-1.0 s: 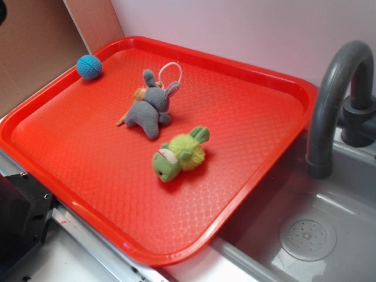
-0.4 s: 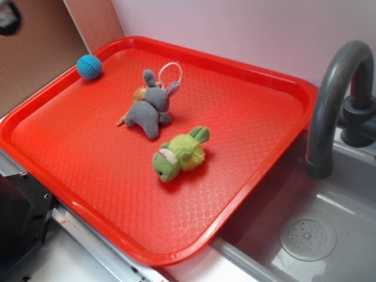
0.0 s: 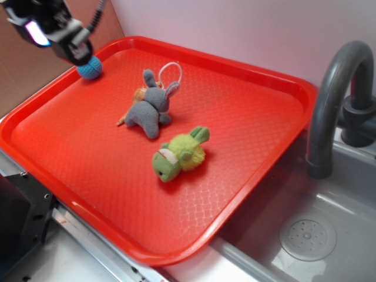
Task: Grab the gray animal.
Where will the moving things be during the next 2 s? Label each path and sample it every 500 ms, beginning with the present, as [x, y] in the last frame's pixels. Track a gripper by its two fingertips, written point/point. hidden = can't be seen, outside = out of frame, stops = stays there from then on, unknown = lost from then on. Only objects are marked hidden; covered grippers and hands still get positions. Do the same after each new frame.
gray plush bunny: [150, 107] [150, 107] [150, 107] [156, 102] [144, 69]
robot's right gripper: [56, 43]/[86, 54] [112, 71]/[142, 85] [141, 102]/[170, 117] [158, 106]/[181, 118] [146, 82]/[167, 92]

